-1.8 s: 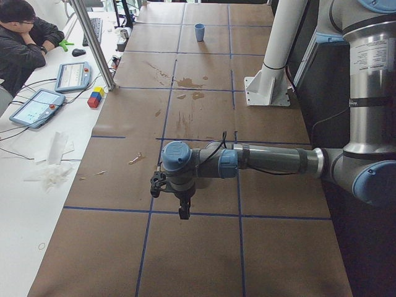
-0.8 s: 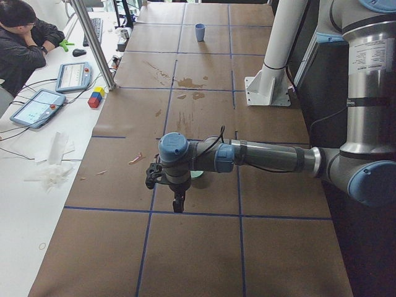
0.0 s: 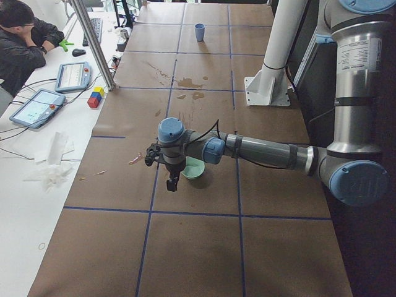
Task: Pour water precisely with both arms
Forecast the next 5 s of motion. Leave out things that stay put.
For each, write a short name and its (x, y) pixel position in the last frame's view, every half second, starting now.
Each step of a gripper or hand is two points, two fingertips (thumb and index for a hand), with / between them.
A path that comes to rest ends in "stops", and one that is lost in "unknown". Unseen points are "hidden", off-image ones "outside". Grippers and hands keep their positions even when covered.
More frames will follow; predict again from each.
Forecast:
light green bowl: (192, 168) (192, 168) (192, 168) (191, 164) (191, 160) (190, 133) (189, 106) (189, 79) (190, 82) (191, 85) (191, 87)
robot's left gripper: (175, 190)/(181, 171) (184, 182)/(186, 165) (190, 183)/(190, 167) (192, 181)/(192, 175) (191, 169)/(191, 169) (182, 132)/(182, 131) (180, 98)/(180, 98) (189, 89)/(189, 88) (191, 90)/(191, 90) (191, 94)/(191, 93) (189, 96)/(190, 90)

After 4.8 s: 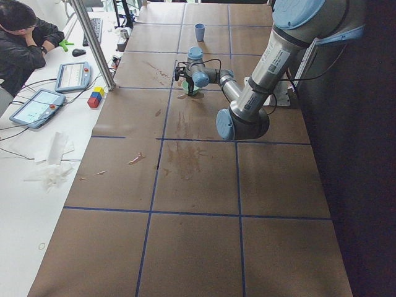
robot's left gripper: (191, 95)/(191, 92) (186, 97)/(188, 85) (184, 107)/(187, 95) (188, 110)/(190, 97) (191, 108)/(193, 95) stops
robot's right gripper: (203, 0)/outside outside outside (204, 1)/outside (204, 13)/(203, 9) (207, 21)/(206, 16) (209, 29)/(208, 23) (208, 33)/(207, 27) (206, 35)/(206, 28) (204, 36)/(204, 29) (203, 37)/(202, 31)

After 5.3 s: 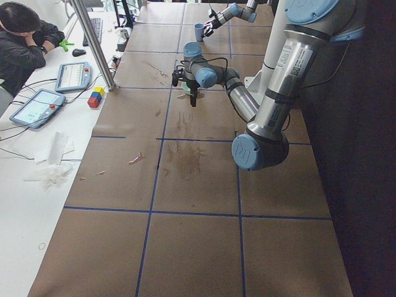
blue cup: (199, 32) (199, 32) (199, 32) (199, 32) (199, 32) (198, 31) (196, 30) (193, 33) (189, 38) (187, 45) (187, 53)
robot's right gripper: (202, 37)/(202, 31) (202, 38)/(201, 32) (201, 38)/(201, 31) (199, 38)/(199, 31) (198, 38)/(198, 31) (197, 37)/(197, 32) (195, 35)/(195, 29) (193, 37)/(191, 30) (189, 43)/(187, 36) (184, 55)/(182, 46) (185, 64)/(182, 54)

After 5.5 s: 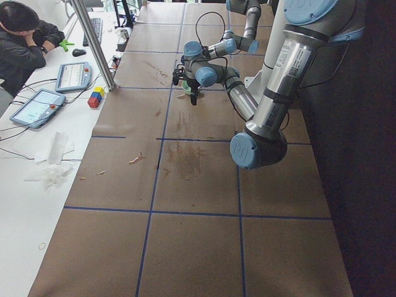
blue cup: (187, 61) (188, 63) (188, 65) (189, 66) (189, 66) (188, 64) (188, 62) (187, 60) (186, 56) (186, 50) (188, 39)
robot's right gripper: (187, 69)/(184, 58) (187, 68)/(184, 57) (188, 68)/(184, 57) (188, 68)/(184, 57) (188, 68)/(184, 57) (187, 68)/(184, 57) (187, 68)/(184, 57) (186, 69)/(184, 57) (185, 66)/(183, 57) (186, 58)/(186, 51) (188, 43)/(188, 37)

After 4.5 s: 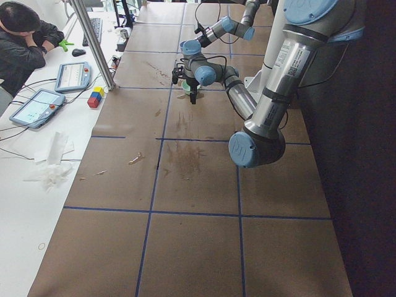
blue cup: (186, 50) (188, 39) (190, 29) (192, 30) (193, 30) stops
person's hand: (17, 32)/(24, 27) (17, 32)/(24, 27) (17, 32)/(24, 26) (20, 27)/(23, 15) stops
robot's right gripper: (186, 58)/(186, 51) (188, 43)/(188, 37) (189, 36)/(189, 30) (191, 36)/(191, 30) (191, 34)/(192, 29) (193, 36)/(194, 31) (194, 37)/(194, 32) (194, 37)/(194, 31) (194, 37)/(195, 31) (198, 36)/(198, 31) (203, 34)/(203, 28)

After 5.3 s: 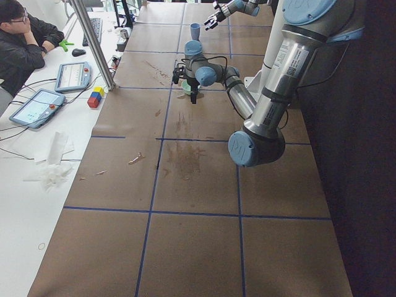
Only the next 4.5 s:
robot's left gripper: (195, 104)/(196, 91) (195, 103)/(196, 91) (195, 103)/(196, 90) (195, 103)/(196, 90) (195, 103)/(196, 90) (194, 103)/(196, 90) (195, 101)/(195, 90) (193, 97)/(192, 86) (195, 95)/(192, 85) (195, 94)/(194, 89)
robot's right gripper: (207, 30)/(206, 25) (213, 25)/(210, 20) (216, 20)/(213, 16) (208, 14)/(206, 10) (200, 9)/(199, 5) (199, 5)/(197, 0) outside stops

